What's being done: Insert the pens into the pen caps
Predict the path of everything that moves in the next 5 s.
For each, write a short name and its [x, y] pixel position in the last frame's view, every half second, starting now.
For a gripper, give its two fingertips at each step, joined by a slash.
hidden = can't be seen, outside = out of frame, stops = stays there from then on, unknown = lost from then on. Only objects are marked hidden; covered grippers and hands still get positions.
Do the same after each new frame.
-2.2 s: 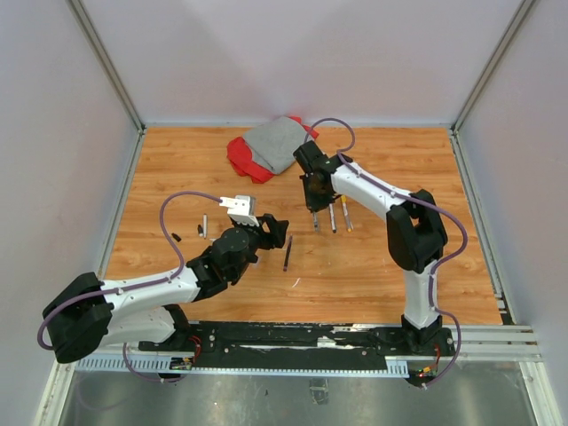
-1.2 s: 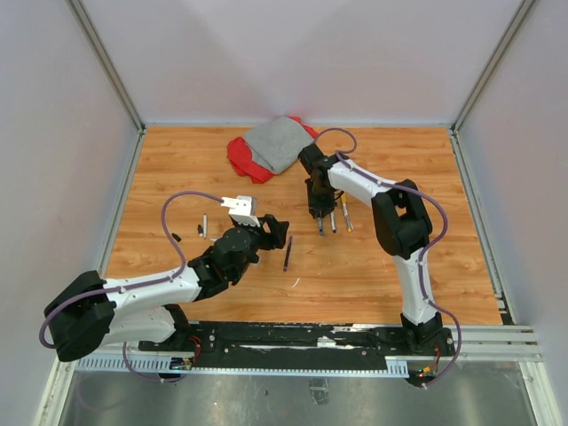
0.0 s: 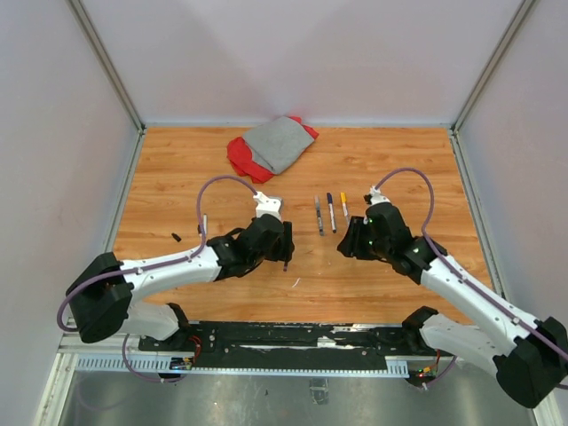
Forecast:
dark purple pen: [288, 253] [288, 253] [288, 253] hidden hidden hidden [298, 265] [297, 262] [297, 252] [273, 232] [235, 212]
robot's left gripper: [276, 243]/[294, 246] [281, 259]/[292, 261] [280, 259]/[291, 261] [287, 262]/[289, 262] [288, 268]/[289, 268] [298, 271]/[299, 271] [297, 270]/[301, 272] [300, 271]/[302, 272] [301, 266]/[302, 266] [284, 251]/[286, 251] [245, 217]/[247, 217]
robot's right gripper: [339, 247]/[350, 248] [347, 254]/[358, 254] [346, 264]/[357, 264] [344, 267]/[356, 266] [326, 260]/[339, 260] [302, 251]/[314, 252] [298, 250]/[300, 250] [293, 252]/[295, 252] [298, 246]/[306, 244] [313, 244]/[329, 242] [311, 236]/[334, 235]

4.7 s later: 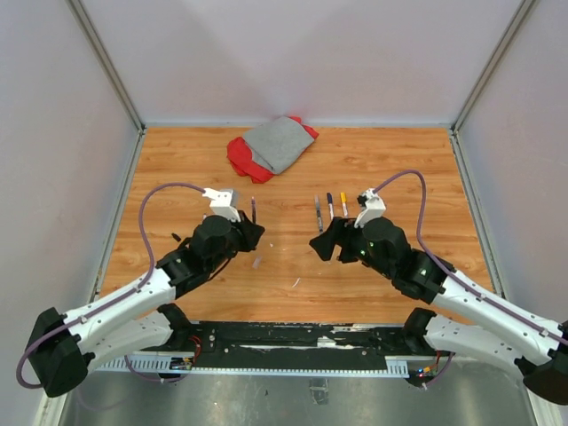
dark purple pen: [254, 215] [219, 210] [197, 217] [187, 224] [183, 225] [181, 226] [182, 226] [200, 220] [223, 203] [231, 199] [234, 200]
clear pen cap: [257, 263] [257, 263] [257, 263] [257, 263] hidden hidden hidden hidden hidden [305, 271] [307, 271]
robot's left gripper: [261, 227]/[262, 227] [227, 217]/[229, 217] [208, 222]/[209, 222] [197, 228]/[198, 228] [190, 231]/[191, 231] [190, 232]/[192, 231] [190, 232]/[192, 231] [206, 226]/[207, 225] [232, 207]/[234, 207] [239, 203]/[240, 203] [240, 206]/[241, 206]
robot's right gripper: [312, 240]/[335, 239] [291, 235]/[315, 234] [263, 254]/[283, 244] [256, 262]/[268, 244] [250, 266]/[260, 249] [251, 268]/[259, 253] [254, 262]/[260, 253] [287, 260]/[297, 254] [306, 267]/[318, 265] [300, 270]/[319, 267] [308, 258]/[329, 249]

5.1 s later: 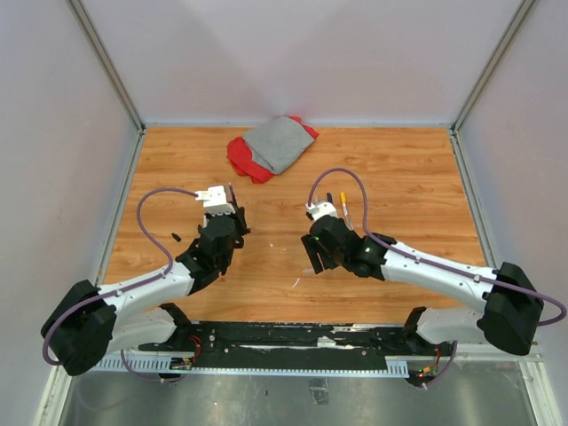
dark purple pen: [234, 201] [237, 201] [233, 201] [222, 197] [223, 197] [225, 198] stops
robot's right gripper: [313, 259]/[334, 248] [312, 257]/[328, 241] [308, 268]/[318, 250] [303, 272]/[309, 258] [306, 271]/[309, 264] [308, 270]/[318, 260] [305, 253]/[325, 256] [310, 261]/[325, 268] [308, 268]/[320, 274] [310, 272]/[314, 274] [316, 270]/[318, 270]

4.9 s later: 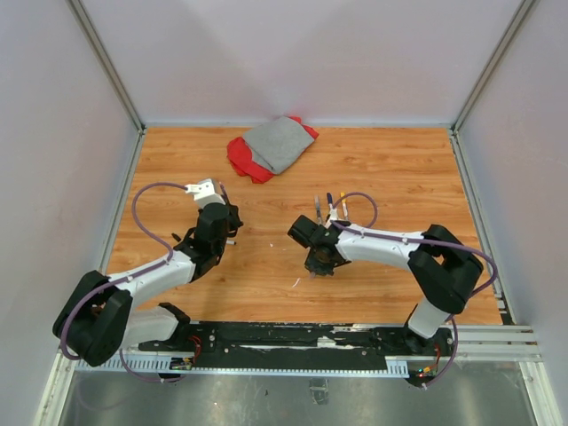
dark purple pen: [227, 200] [238, 197] [254, 201] [269, 206] [284, 211] [298, 219] [308, 226] [314, 230] [318, 236] stops
clear pen cap: [313, 273] [319, 270] [321, 267] hidden hidden hidden [339, 227] [337, 219] [328, 215] stops
robot's left gripper: [234, 207]/[235, 206] [244, 204]/[245, 204] [260, 209]/[261, 209] [273, 209]/[274, 209] [285, 214]/[286, 215] [304, 228]/[305, 228] [313, 234]/[314, 235] [320, 239]/[321, 240] [323, 244]/[325, 245] stops
robot's right gripper: [314, 271]/[316, 271] [315, 261]/[316, 261] [318, 257]/[319, 257] [327, 250]/[329, 250] [332, 241]/[333, 240] [335, 234]/[336, 233] [344, 223]/[346, 222] [341, 213]/[342, 213] [332, 210]/[333, 210] stops

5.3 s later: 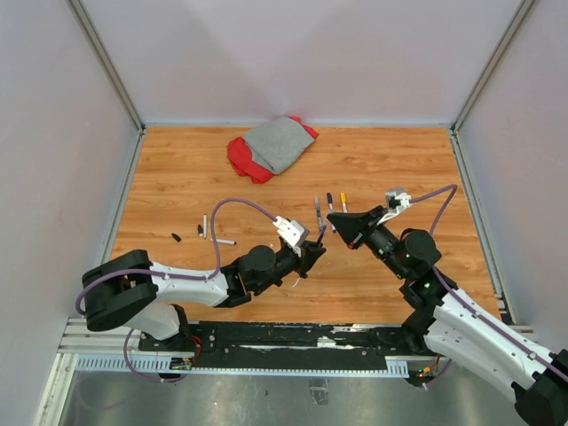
robot's right gripper: [330, 214]/[331, 213] [327, 218]/[328, 217] [326, 221]/[327, 220] [325, 221]/[326, 221] [325, 222]/[326, 221] [325, 225]/[328, 223] [322, 232]/[336, 222] [328, 219]/[347, 210] [319, 211]/[340, 204] [317, 212]/[328, 208] [319, 213]/[321, 212]

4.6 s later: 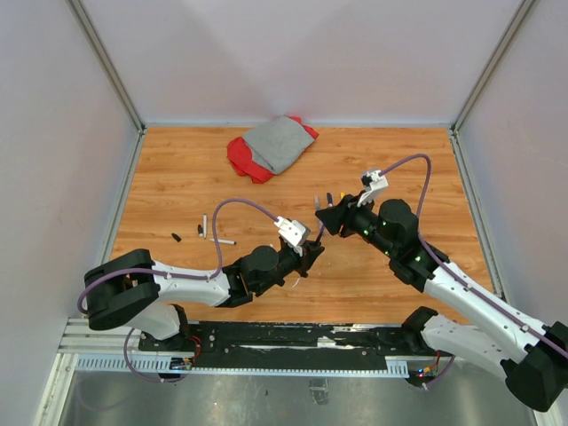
dark purple pen: [318, 241] [317, 245] [312, 257] [306, 263] [300, 268] [301, 262] [304, 257] [311, 251] stops
clear pen cap: [325, 223] [324, 228] [321, 242] hidden hidden hidden hidden hidden hidden hidden hidden
robot's left gripper: [323, 245]/[324, 247] [321, 249]/[322, 250] [315, 262]/[316, 263] [303, 269]/[304, 270] [301, 270]/[302, 271] [302, 264]/[303, 265] [310, 256]/[312, 257] [322, 249]/[324, 251] [323, 253]/[324, 254] stops
robot's right gripper: [317, 211]/[326, 208] [319, 216]/[322, 215] [316, 233]/[318, 232] [304, 241]/[306, 241] [302, 241]/[305, 241] [300, 236]/[302, 236] [305, 228]/[307, 227] [313, 219]/[315, 218] [312, 221]/[315, 220] stops

